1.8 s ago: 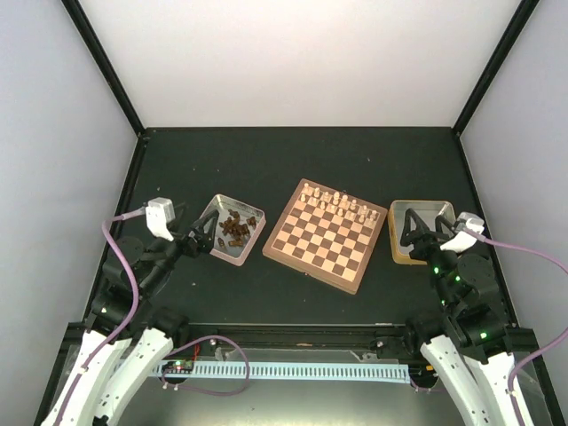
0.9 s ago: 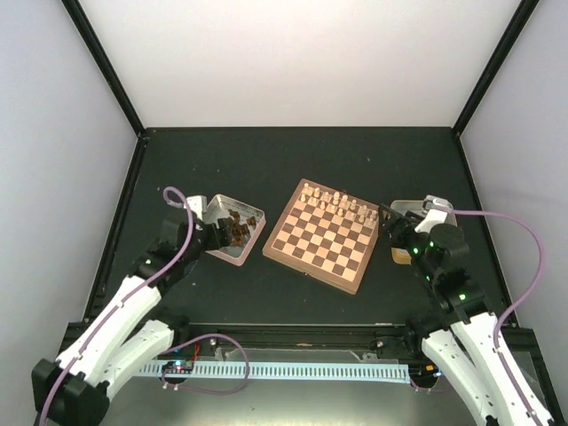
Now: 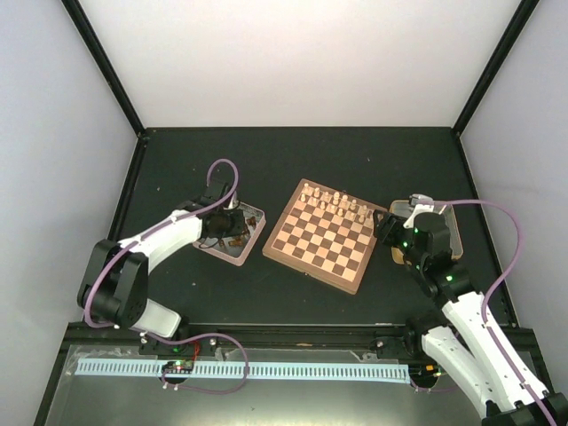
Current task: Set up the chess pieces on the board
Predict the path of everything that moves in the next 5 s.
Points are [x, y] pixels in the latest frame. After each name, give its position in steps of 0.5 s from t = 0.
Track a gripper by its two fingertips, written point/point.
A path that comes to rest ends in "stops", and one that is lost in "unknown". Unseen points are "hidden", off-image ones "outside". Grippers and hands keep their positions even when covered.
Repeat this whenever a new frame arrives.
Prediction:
dark chess piece: hidden hidden hidden [297, 234] hidden hidden hidden hidden [309, 255] stops
left gripper: [240, 223]/[240, 232] [239, 217]/[239, 224] [249, 215]/[249, 220] [297, 231]/[296, 236] [308, 250]/[306, 254] [310, 252]/[308, 256] [311, 252]/[309, 257] [311, 251]/[309, 259] [310, 235]/[307, 243] [285, 230]/[283, 239] [261, 225]/[260, 234]
right gripper: [375, 211]/[390, 216] [375, 211]/[390, 216] [379, 210]/[394, 215] [393, 207]/[411, 216] stops

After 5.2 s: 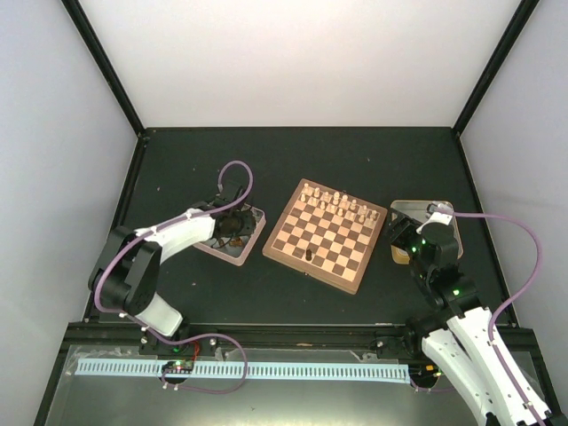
dark chess piece: hidden hidden [253, 214] [303, 233] [320, 248] hidden hidden hidden hidden hidden [319, 259]
left gripper: [249, 223]/[248, 232] [249, 222]/[248, 227] [250, 211]/[250, 215] [302, 229]/[300, 234] [322, 251]/[319, 255] [323, 262]/[319, 266] [324, 258]/[320, 263] [327, 256]/[322, 262] [315, 250]/[309, 257] [273, 236]/[270, 245] [234, 232]/[232, 241]

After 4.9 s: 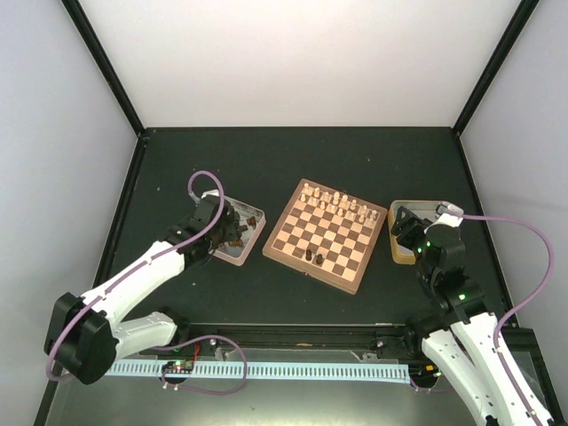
left gripper: [235, 232]/[233, 241] [224, 236]/[223, 244] [224, 237]/[223, 241] [244, 225]/[243, 229] [279, 237]/[277, 241] [291, 245]/[289, 250] [290, 246]/[289, 250] [289, 246]/[288, 251] [290, 245]/[288, 252] [290, 244]/[288, 252] [269, 224]/[266, 232]

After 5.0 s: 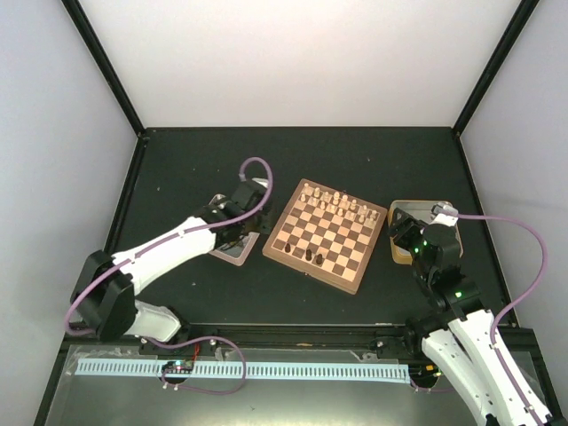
dark chess piece: hidden [235, 233] hidden hidden hidden [301, 235] hidden hidden hidden hidden hidden
left gripper: [267, 223]/[264, 231] [236, 225]/[235, 233] [235, 230]/[234, 234] [238, 225]/[238, 229] [248, 222]/[247, 226] [308, 238]/[306, 243] [343, 273]/[340, 276] [353, 280]/[349, 284] [353, 275]/[349, 279] [353, 272]/[348, 276] [342, 259]/[336, 265]
right gripper: [396, 209]/[413, 218] [396, 209]/[413, 218] [396, 209]/[413, 218] [396, 209]/[413, 218] [396, 209]/[413, 218] [403, 209]/[418, 219] [422, 213]/[429, 217] stops

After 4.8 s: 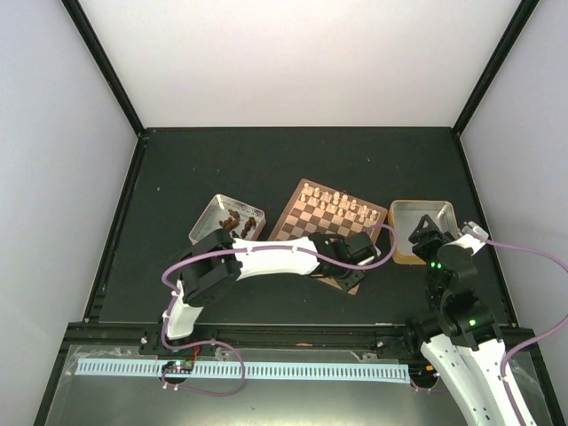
left gripper: [354, 272]/[348, 277] [317, 235]/[312, 242] [268, 216]/[261, 220] [241, 211]/[233, 213] [238, 212]/[231, 214] [240, 206]/[233, 209] [240, 206]/[233, 209] [238, 212]/[231, 215] [235, 212]/[232, 215] [249, 211]/[246, 214] [309, 227]/[305, 230]

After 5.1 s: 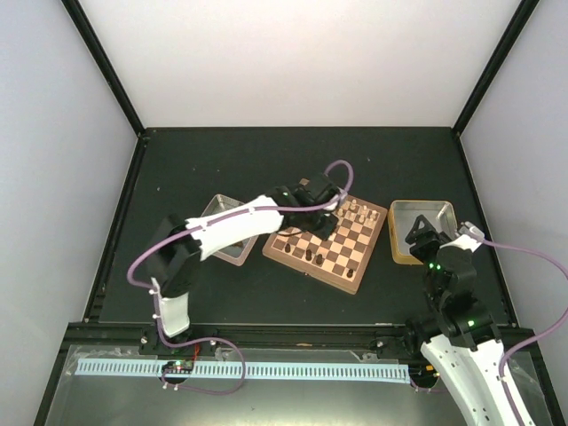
left gripper: [329, 233]/[326, 236] [356, 260]/[352, 263] [354, 262]/[351, 265] [357, 261]/[352, 265] [338, 247]/[332, 252] [281, 212]/[276, 217] [245, 212]/[238, 215] stops

